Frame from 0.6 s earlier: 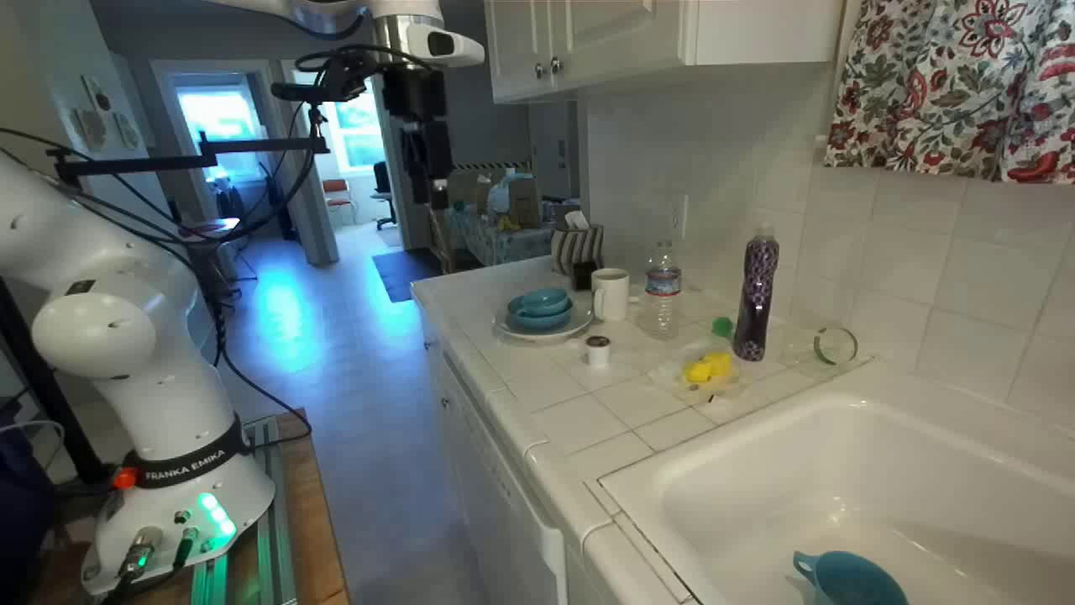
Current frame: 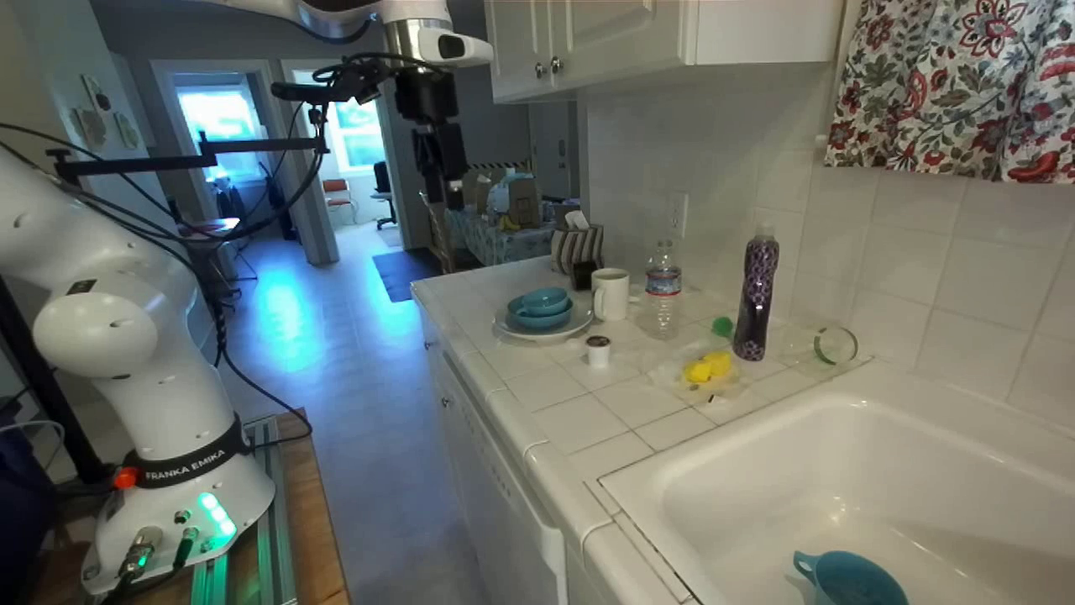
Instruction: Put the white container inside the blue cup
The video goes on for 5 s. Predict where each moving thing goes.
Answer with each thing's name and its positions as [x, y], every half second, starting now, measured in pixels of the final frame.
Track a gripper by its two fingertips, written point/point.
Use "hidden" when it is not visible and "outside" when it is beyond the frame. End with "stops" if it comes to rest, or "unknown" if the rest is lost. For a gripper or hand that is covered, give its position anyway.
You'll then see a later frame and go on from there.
small white container with dark lid: [598, 351] [598, 351] [598, 351] [598, 351] [598, 351] [598, 351] [598, 351] [598, 351] [598, 351] [574, 313] [548, 272]
gripper: [457, 209]/[439, 203] [526, 236]/[506, 223] [577, 278]/[558, 260] [606, 319]/[590, 299] [604, 337]/[590, 316] [605, 346]/[593, 326] [610, 349]/[597, 330] [607, 356]/[597, 340] [606, 355]/[599, 344] [599, 317]/[591, 306] [557, 276]/[546, 265]

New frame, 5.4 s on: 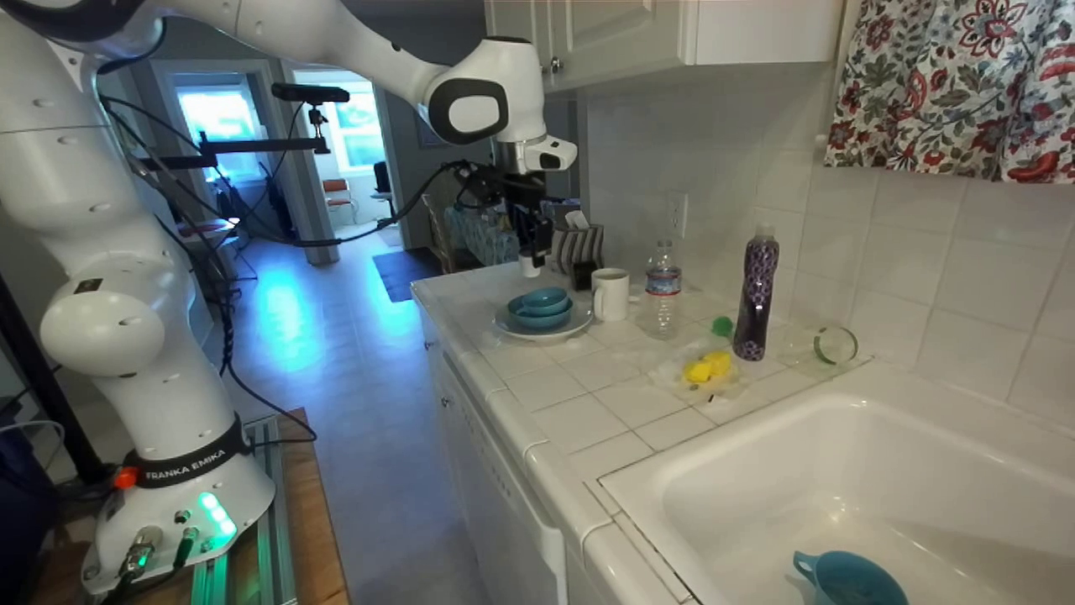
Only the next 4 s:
small white container with dark lid: [531, 262] [535, 265] [542, 274] [549, 283] [548, 291] stops
gripper: [540, 266]/[529, 256] [545, 268]/[533, 258] [546, 278]/[534, 268] [557, 287]/[544, 278] [560, 300]/[548, 291] [563, 299]/[543, 284] [565, 280]/[543, 264] [575, 280]/[554, 263] [594, 282]/[579, 264]

